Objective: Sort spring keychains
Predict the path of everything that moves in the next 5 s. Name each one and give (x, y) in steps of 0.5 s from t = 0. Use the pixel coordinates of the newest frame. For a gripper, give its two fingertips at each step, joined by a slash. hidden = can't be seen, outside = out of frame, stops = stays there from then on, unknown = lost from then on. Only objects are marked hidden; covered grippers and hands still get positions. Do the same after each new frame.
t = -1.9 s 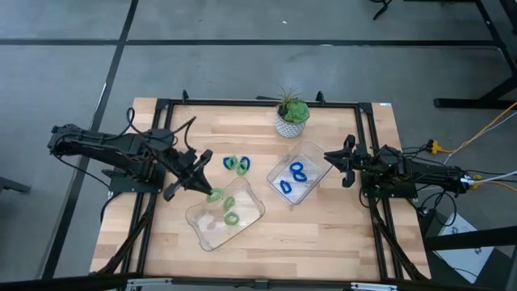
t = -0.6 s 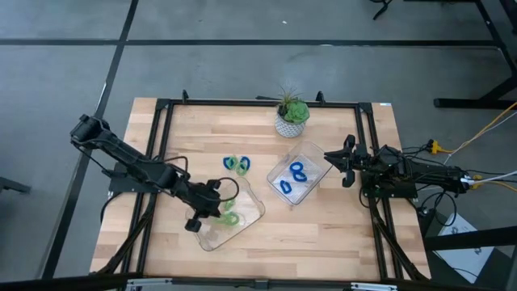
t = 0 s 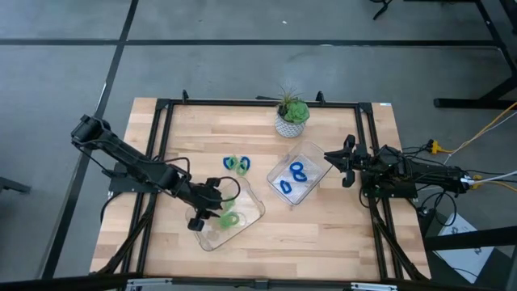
robot's left gripper: (222, 210)/(220, 216) (234, 196)/(231, 203) (241, 174)/(240, 181) (234, 147)/(238, 152) (232, 147)/(236, 151) (228, 157)/(232, 161) (225, 159)/(229, 163) (230, 157)/(233, 161) (230, 161)/(234, 165) (230, 160)/(232, 162) (230, 161)/(231, 162)

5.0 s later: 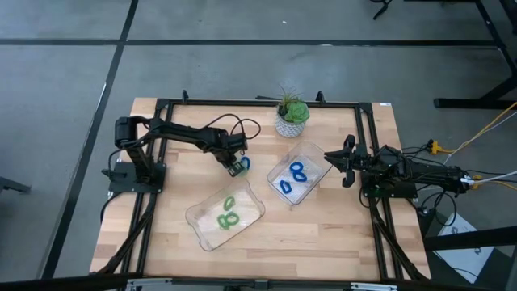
green spring keychain: hidden hidden (234, 147) (244, 132) (252, 152) (239, 187) (228, 206) (221, 216) (220, 211) (222, 202) (224, 197)
robot's left gripper: (230, 161)/(231, 162) (232, 157)/(232, 157) (232, 143)/(233, 144) (241, 127)/(241, 127) (252, 146)/(252, 147) (239, 184)/(239, 184) (226, 208)/(225, 209) (222, 211)/(221, 212) (223, 207)/(223, 208) (221, 198)/(221, 199) (223, 192)/(223, 194)

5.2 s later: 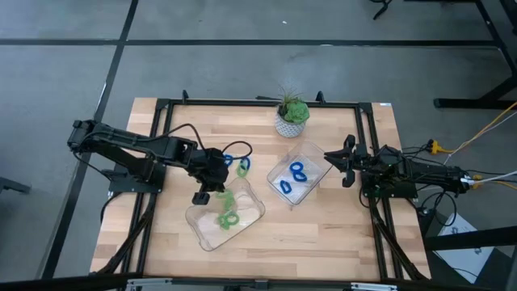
green spring keychain: (225, 195) (233, 203) stops
robot's left gripper: (224, 190)/(223, 191) (220, 185)/(219, 190) (223, 174)/(222, 182) (223, 158)/(225, 166) (221, 144)/(225, 151) (222, 150)/(226, 156) (223, 152)/(227, 158) (225, 149)/(229, 155) stops

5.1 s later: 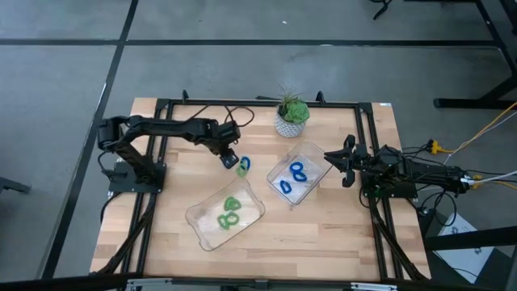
blue spring keychain: (228, 161) (228, 161) (228, 161) (230, 157) (237, 148) (243, 138) (248, 127) (254, 116) (259, 113) (264, 123) (270, 133)
robot's left gripper: (226, 150)/(230, 156) (222, 151)/(226, 156) (222, 153)/(226, 158) (224, 156)/(225, 158) (228, 149)/(228, 149) (238, 137)/(238, 137) (250, 120)/(250, 120) (252, 110)/(252, 110) (257, 108)/(257, 108) (264, 117)/(265, 118) (270, 129)/(270, 129)

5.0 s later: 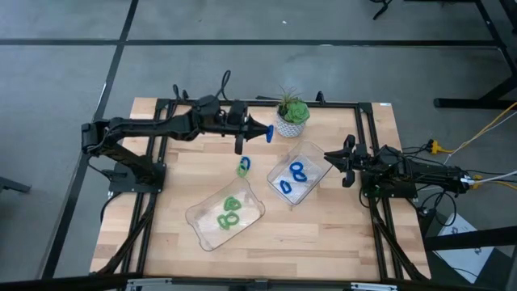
blue spring keychain: (270, 133) (268, 150) (267, 166) (270, 171) (277, 176) (284, 178) (284, 174) (284, 173) (286, 176) stops
robot's left gripper: (270, 129)/(270, 129) (270, 149)/(270, 149) (268, 163)/(268, 163) (270, 165)/(270, 165) (279, 170)/(279, 171) (285, 175)/(285, 176) (283, 169)/(283, 171) (283, 162)/(283, 168) (281, 143)/(282, 151) (251, 137)/(253, 144) (233, 149)/(235, 156)

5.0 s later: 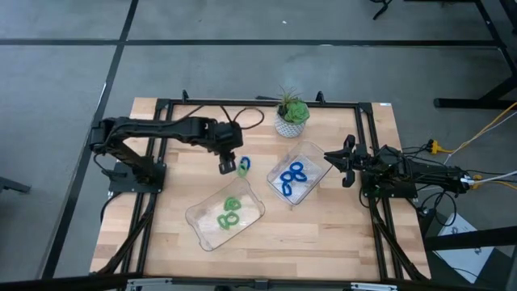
green spring keychain: (242, 168) (242, 168) (242, 168) (242, 168) (242, 168) (242, 168) (242, 168) (242, 169) (243, 166) (245, 161) (246, 150)
robot's left gripper: (233, 149)/(235, 156) (233, 154)/(236, 161) (236, 163)/(239, 168) (240, 165)/(243, 170) (235, 145)/(238, 151) (239, 147)/(237, 153) (242, 158)/(239, 164) (245, 164)/(242, 170) (244, 166)/(242, 169) (246, 163)/(245, 164) (245, 144)/(245, 146)

